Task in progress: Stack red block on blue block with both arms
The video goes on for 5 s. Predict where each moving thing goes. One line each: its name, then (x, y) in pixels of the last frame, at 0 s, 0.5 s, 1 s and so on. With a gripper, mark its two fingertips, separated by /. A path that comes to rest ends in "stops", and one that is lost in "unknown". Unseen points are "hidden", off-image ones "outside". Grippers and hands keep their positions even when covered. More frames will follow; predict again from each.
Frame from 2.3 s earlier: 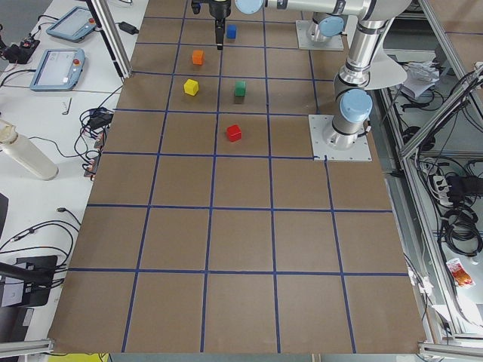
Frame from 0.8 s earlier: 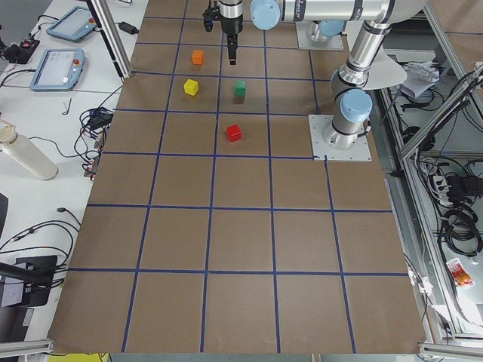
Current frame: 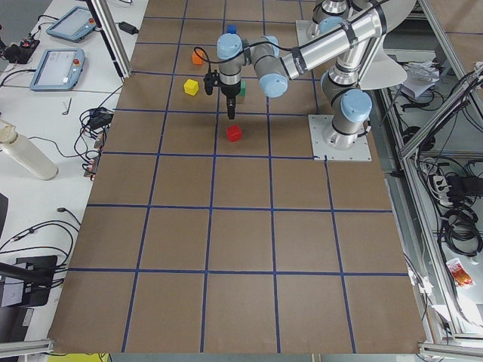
red block: (234, 133) (231, 132) (228, 132) (225, 131) (224, 108) (223, 84) (222, 62) (228, 64) (231, 65) stops
left gripper: (231, 119)/(231, 110) (230, 125)/(229, 116) (229, 130)/(227, 122) (228, 135)/(226, 128) (226, 111)/(225, 104) (224, 87)/(224, 81) (222, 64)/(223, 59) (228, 66)/(228, 61) (222, 66)/(221, 60) (209, 67)/(208, 60) (209, 68)/(209, 61)

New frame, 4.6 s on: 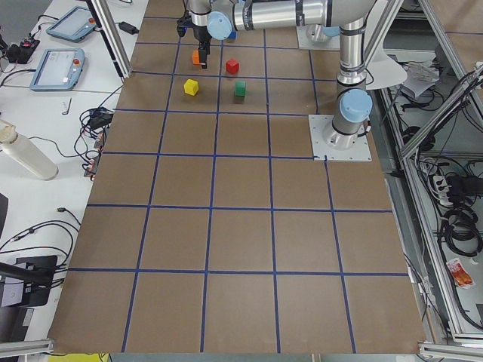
red block: (232, 66) (232, 66) (232, 66) (233, 66) (233, 66) (233, 65) (231, 54) (229, 43) (230, 33) (231, 23) (231, 19)
left gripper: (204, 68)/(204, 60) (210, 68)/(210, 61) (216, 68)/(216, 61) (221, 69)/(221, 61) (223, 70)/(223, 62) stops
right gripper: outside outside outside (231, 60)/(228, 54) (230, 64)/(232, 58) (230, 66)/(235, 60) (229, 55)/(233, 50) (228, 44)/(231, 39) (229, 35)/(231, 29) (230, 25)/(232, 20) (230, 22)/(232, 16)

